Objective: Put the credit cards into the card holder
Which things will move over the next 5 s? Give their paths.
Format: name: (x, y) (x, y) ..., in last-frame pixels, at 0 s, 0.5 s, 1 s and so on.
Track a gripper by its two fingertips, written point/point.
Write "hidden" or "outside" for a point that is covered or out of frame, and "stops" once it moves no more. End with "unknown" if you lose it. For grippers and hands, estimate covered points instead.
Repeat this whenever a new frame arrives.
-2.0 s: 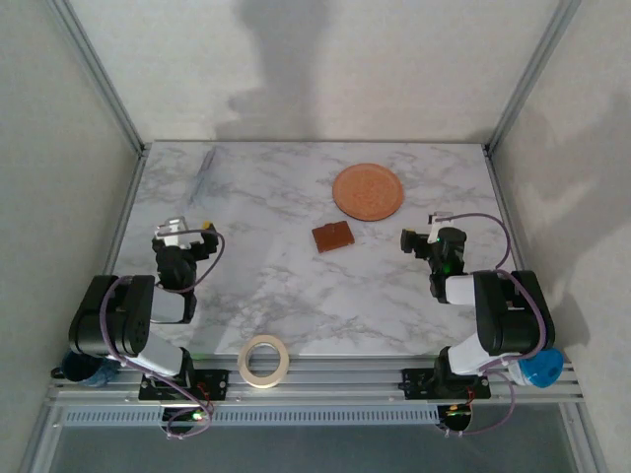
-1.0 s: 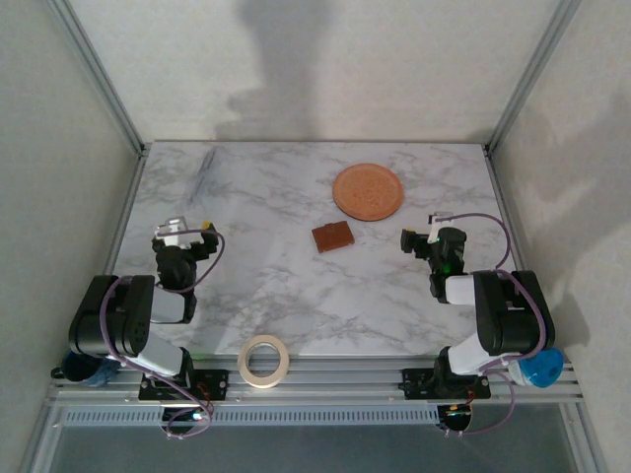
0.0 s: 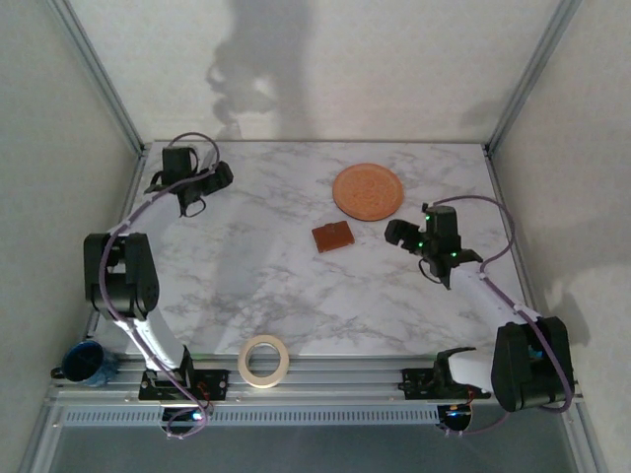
clear acrylic stand with credit cards: (200, 177) (202, 179) (203, 181) (219, 187) (244, 194) (254, 196) (255, 194) (255, 193) (255, 193) (265, 199) (271, 203)
robot's left gripper: (197, 186)/(225, 173) (202, 177)/(223, 172) (211, 180)/(223, 179) (237, 184)/(241, 183) (254, 188)/(256, 187) (279, 186)/(290, 184) (235, 191)/(254, 186) (217, 248)/(237, 240) (203, 251)/(224, 239) (207, 251)/(228, 240) (218, 250)/(238, 240)
robot's right gripper: (392, 228)/(419, 238) (378, 233)/(405, 241) (377, 234)/(404, 241) (374, 232)/(401, 239) (372, 233)/(398, 240) (352, 235)/(376, 238) (301, 224)/(318, 222) (277, 200)/(286, 199) (277, 201)/(282, 201) (289, 204)/(289, 204) (304, 209)/(311, 207)

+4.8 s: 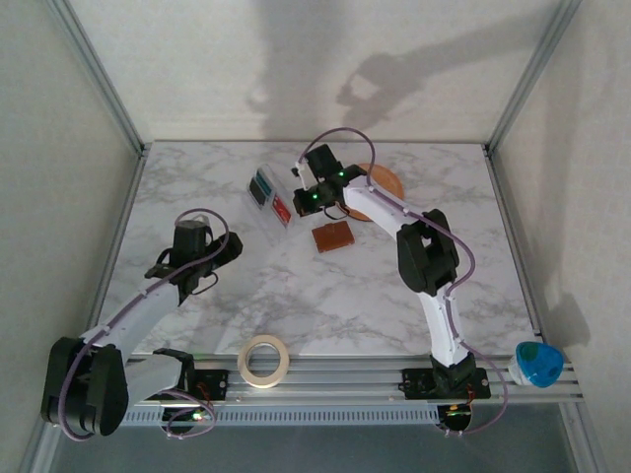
brown leather card holder: (333, 236) (333, 236) (331, 237) (321, 241) (319, 256) (305, 267) (294, 298) (297, 303) (296, 304) (313, 288) (314, 285)
robot's left gripper: (214, 252)/(234, 241) (221, 251)/(240, 241) (224, 249)/(244, 240) (241, 255)/(258, 248) (255, 260)/(271, 253) (273, 246)/(289, 243) (262, 249)/(278, 244) (258, 260)/(274, 254) (246, 259)/(265, 252) (244, 262)/(263, 255) (264, 268)/(276, 264)
robot's right gripper: (299, 208)/(299, 208) (320, 209)/(338, 207) (333, 231)/(356, 228) (337, 239)/(341, 239) (329, 248)/(329, 248) (317, 264)/(317, 264) (316, 301)/(316, 290) (300, 274)/(311, 267) (290, 317)/(301, 311) (322, 293)/(333, 287) (326, 282)/(338, 279)

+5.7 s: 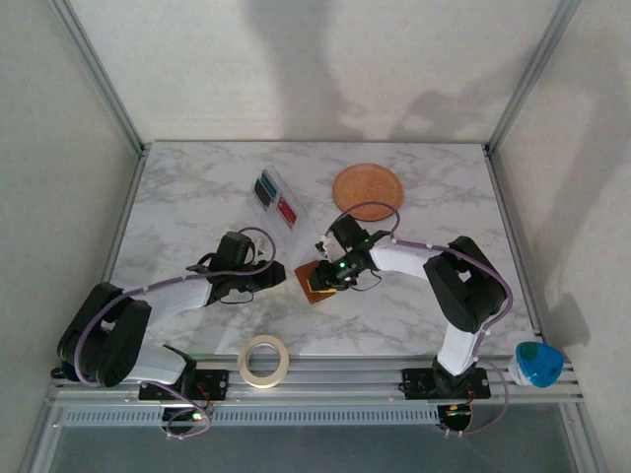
brown leather card holder: (315, 282) (315, 282) (312, 282) (309, 282) (310, 281) (312, 281) (307, 282) (299, 280) stops
robot's left gripper: (275, 277)/(284, 274) (284, 276)/(293, 273) (287, 278)/(295, 275) (290, 277)/(298, 275) (294, 274)/(297, 273) (297, 272)/(297, 272) (294, 273)/(301, 271) (283, 269)/(296, 265) (284, 273)/(288, 272) stops
robot's right gripper: (311, 289)/(319, 290) (322, 281)/(334, 280) (316, 283)/(324, 283) (311, 285)/(318, 285) (310, 285)/(318, 286) (317, 279)/(327, 277) (314, 282)/(322, 282) (313, 280)/(314, 280) (309, 282)/(309, 282) (307, 283)/(315, 282) (301, 288)/(313, 285)

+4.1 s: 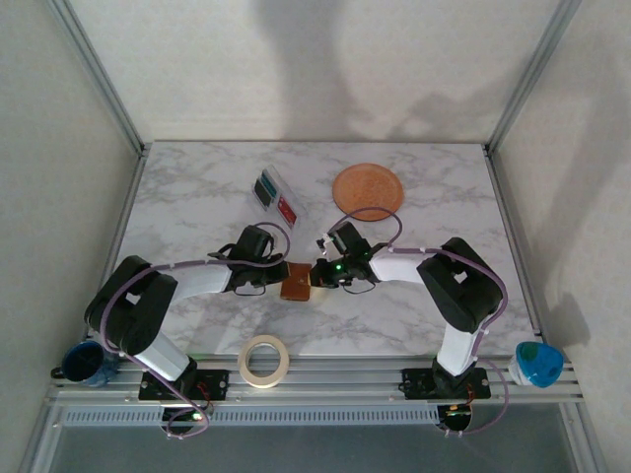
brown leather card holder: (297, 281) (298, 280) (298, 278) (300, 278) (301, 277) (304, 279) (311, 283) (317, 285) (319, 284) (321, 284) (329, 286)
robot's left gripper: (286, 272)/(286, 272) (288, 270)/(288, 270) (287, 268)/(287, 268) (289, 266)/(289, 266) (290, 266)/(290, 266) (289, 267)/(290, 266) (287, 271)/(295, 267) (288, 272)/(301, 267) (291, 280)/(302, 276) (292, 275)/(303, 271) (286, 270)/(297, 266)
robot's right gripper: (310, 283)/(310, 283) (306, 284)/(314, 283) (301, 287)/(314, 283) (298, 281)/(313, 275) (309, 275)/(311, 275) (327, 274)/(327, 274) (324, 268)/(324, 268) (321, 266)/(321, 266) (348, 272)/(348, 272) (331, 265)/(331, 265) (335, 267)/(335, 267)

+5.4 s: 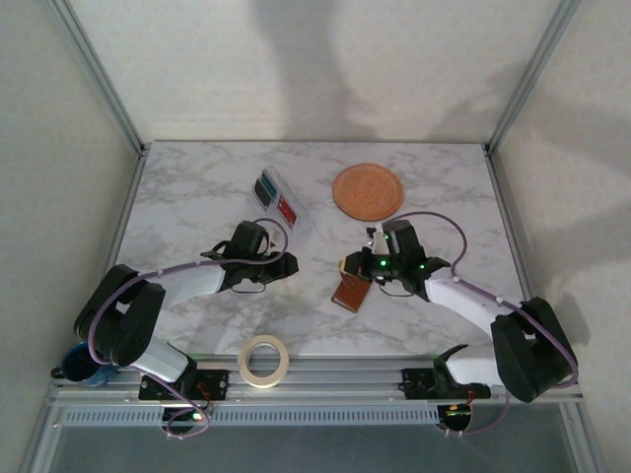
brown leather card holder: (352, 291) (285, 262) (312, 277) (320, 271) (328, 264) (332, 265) (330, 264) (332, 265) (331, 266) (329, 267) (325, 268)
robot's left gripper: (286, 271)/(296, 267) (262, 265)/(271, 260) (260, 269)/(269, 264) (266, 272)/(276, 267) (288, 269)/(297, 265) (302, 260)/(314, 256) (306, 258)/(309, 257) (307, 260)/(313, 258) (309, 259)/(318, 256) (310, 259)/(316, 257) (310, 259)/(310, 259)
robot's right gripper: (342, 268)/(342, 268) (293, 239)/(293, 239) (312, 270)/(312, 270) (330, 258)/(330, 258) (356, 251)/(356, 251) (363, 261)/(363, 261) (364, 265)/(364, 265) (361, 268)/(361, 268) (360, 268)/(360, 268) (360, 268)/(360, 268) (355, 268)/(368, 273)

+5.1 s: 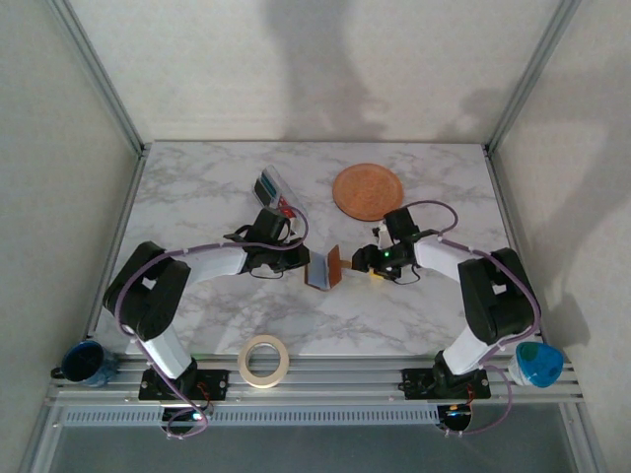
brown leather card holder: (324, 268) (319, 270) (319, 271) (321, 272) (321, 272) (322, 273) (322, 273) (319, 275) (316, 275) (310, 277) (309, 279)
robot's left gripper: (309, 260)/(309, 259) (303, 260)/(304, 260) (301, 259)/(306, 258) (302, 259)/(302, 259) (302, 259)/(302, 259) (303, 260)/(303, 260) (302, 260)/(302, 260) (298, 261)/(298, 261) (289, 260)/(297, 258) (282, 263)/(284, 262) (280, 268)/(282, 267)
robot's right gripper: (354, 268)/(370, 273) (339, 258)/(357, 259) (321, 274)/(325, 275) (325, 278)/(332, 279) (310, 278)/(330, 280) (303, 281)/(324, 281) (313, 276)/(336, 276) (331, 275)/(355, 275) (309, 271)/(319, 272) (313, 279)/(324, 280) (310, 278)/(323, 280)

